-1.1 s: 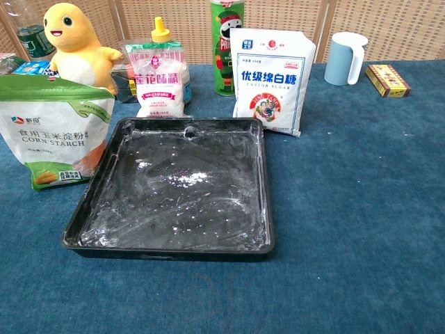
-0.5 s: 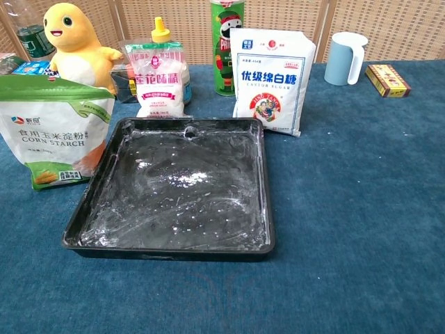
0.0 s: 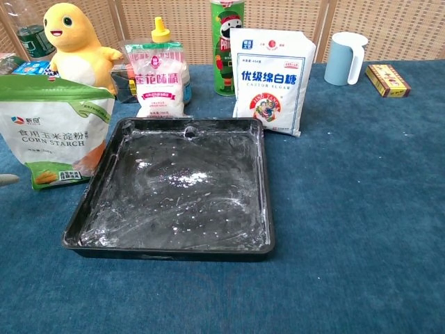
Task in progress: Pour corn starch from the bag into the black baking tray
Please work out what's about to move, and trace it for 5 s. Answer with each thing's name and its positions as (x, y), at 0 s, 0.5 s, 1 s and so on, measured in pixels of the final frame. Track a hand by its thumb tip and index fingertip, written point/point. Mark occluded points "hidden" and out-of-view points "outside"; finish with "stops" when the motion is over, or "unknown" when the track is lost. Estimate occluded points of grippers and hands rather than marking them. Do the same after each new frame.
green and white corn starch bag: (56, 129) (56, 129) (64, 120) (76, 110) (77, 90) (76, 80) (86, 101) (91, 107) (96, 113) (90, 105) (64, 88)
five-fingered robot hand: (19, 179)/(0, 129) (49, 180)/(21, 129) (65, 158)/(50, 133) (71, 148)/(63, 130) (59, 126)/(60, 107) (46, 97)/(58, 79) (56, 92)/(77, 75) (60, 89)/(86, 76) (62, 90)/(89, 83) (55, 89)/(78, 80) (30, 103)/(44, 85)

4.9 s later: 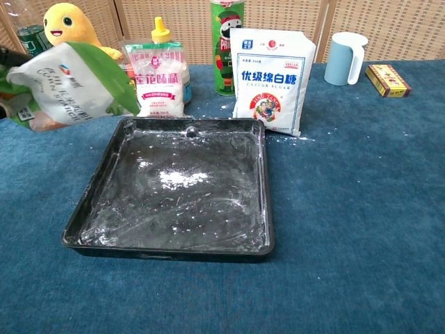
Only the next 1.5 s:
green and white corn starch bag: (65, 87) (61, 93) (70, 156) (67, 162)
five-fingered robot hand: (29, 98)/(44, 81) (33, 122)/(40, 102) (54, 171)/(55, 89) outside

